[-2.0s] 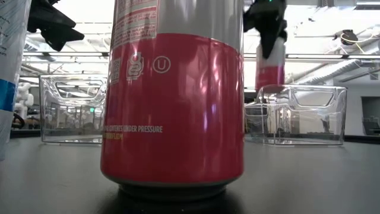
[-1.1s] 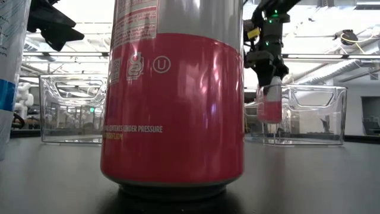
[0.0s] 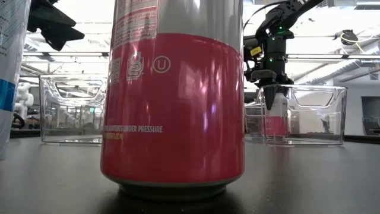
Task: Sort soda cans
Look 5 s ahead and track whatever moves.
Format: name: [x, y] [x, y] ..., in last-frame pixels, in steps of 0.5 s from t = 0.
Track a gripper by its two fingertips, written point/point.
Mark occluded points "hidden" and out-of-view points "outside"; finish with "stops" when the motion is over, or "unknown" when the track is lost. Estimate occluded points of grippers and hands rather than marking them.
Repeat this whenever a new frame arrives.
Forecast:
left gripper: [84, 36]/[76, 23] [84, 36]/[76, 23] [84, 36]/[76, 23] [84, 36]/[76, 23] [84, 36]/[76, 23] [84, 36]/[76, 23] [84, 36]/[76, 23] [84, 36]/[76, 23] [85, 36]/[76, 23] [86, 34]/[79, 20] [90, 29]/[84, 14]
right gripper: [268, 110]/[281, 111] [270, 110]/[282, 111] [270, 111]/[283, 111] [271, 111]/[283, 111] [270, 110]/[284, 110] [270, 110]/[285, 110] [271, 97]/[284, 98] [274, 60]/[290, 68] [284, 30]/[298, 48] [300, 12]/[309, 37] [321, 6]/[325, 35]

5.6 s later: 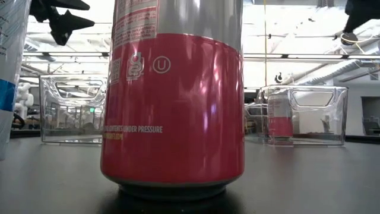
right gripper: [344, 0]/[344, 32] [364, 14]/[354, 48] [364, 33]/[341, 61] [362, 36]/[339, 63] [363, 36]/[342, 65] [364, 37]/[346, 66] stops

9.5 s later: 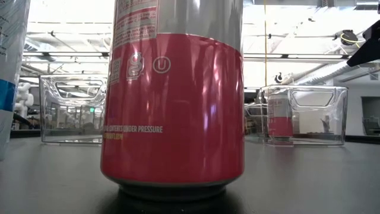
left gripper: outside outside outside [95, 37]/[112, 34] [140, 53]/[157, 51] [143, 77]/[161, 74] [144, 94]/[161, 92] [144, 103]/[161, 101] [144, 105]/[161, 104] [143, 105]/[163, 104] [141, 103]/[164, 102]
right gripper: [363, 35]/[347, 64] [363, 35]/[347, 63] [363, 33]/[345, 60] [363, 27]/[341, 57] [361, 21]/[341, 56] stops

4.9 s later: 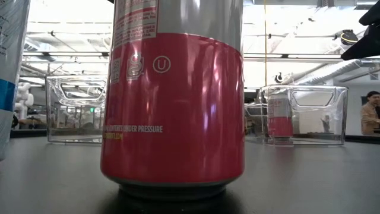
left gripper: [141, 105]/[164, 104] [135, 88]/[159, 85] [119, 63]/[138, 57] [94, 49]/[109, 42] [61, 46]/[76, 36] [42, 45]/[59, 33] outside outside outside outside outside
right gripper: [359, 21]/[341, 56] [359, 21]/[341, 57] [359, 21]/[341, 57] [359, 22]/[341, 57] [360, 22]/[340, 56] [361, 24]/[340, 56] [362, 26]/[341, 56] [364, 15]/[342, 54] [370, 20]/[343, 46] [374, 13]/[343, 33] [375, 12]/[346, 32]

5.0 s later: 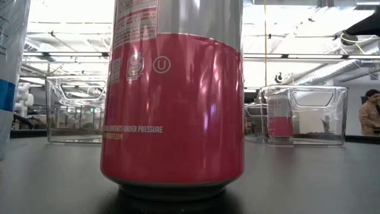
right gripper: [375, 12]/[346, 32] [377, 17]/[348, 38] stops

